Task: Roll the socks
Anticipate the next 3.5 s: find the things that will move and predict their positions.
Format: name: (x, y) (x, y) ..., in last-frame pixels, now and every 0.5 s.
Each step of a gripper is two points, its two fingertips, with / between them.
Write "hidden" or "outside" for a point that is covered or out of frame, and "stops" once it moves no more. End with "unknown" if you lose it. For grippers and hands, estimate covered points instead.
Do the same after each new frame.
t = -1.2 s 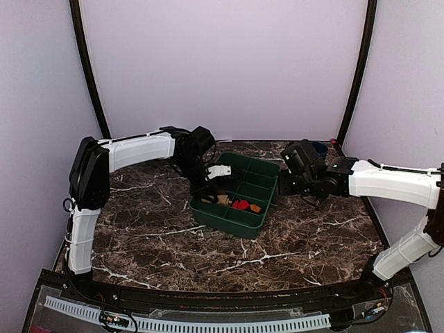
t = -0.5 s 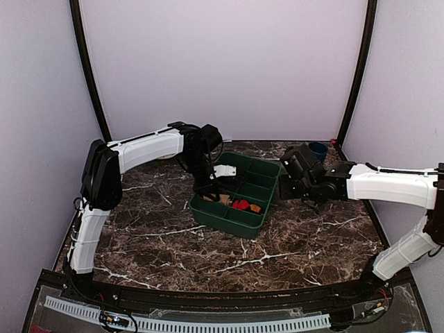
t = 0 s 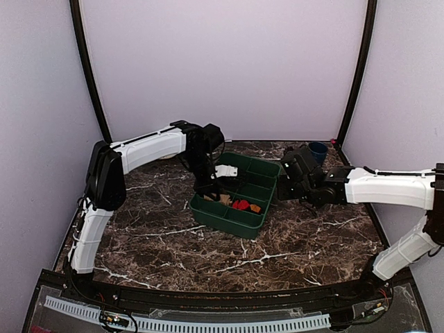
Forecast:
green divided organizer tray: (236, 195) (234, 191) (229, 186) (225, 181) (226, 179) stops
tan rolled socks: (218, 199) (217, 197) (215, 193) (213, 190) stops
red and orange rolled socks: (246, 206) (245, 203) (242, 196) (240, 188) (240, 185) stops
robot's left gripper: (216, 199)/(216, 201) (216, 197)/(216, 199) (214, 192)/(214, 198) (211, 185)/(213, 195) (211, 182)/(216, 192) (210, 169)/(217, 179) (196, 146)/(206, 155) (142, 154)/(165, 162)
robot's right gripper: (277, 183)/(292, 182) (273, 184)/(287, 183) (270, 185)/(285, 184) (267, 177)/(282, 176) (265, 181)/(280, 179) (264, 178)/(279, 176) (265, 175)/(281, 172) (279, 165)/(300, 164)

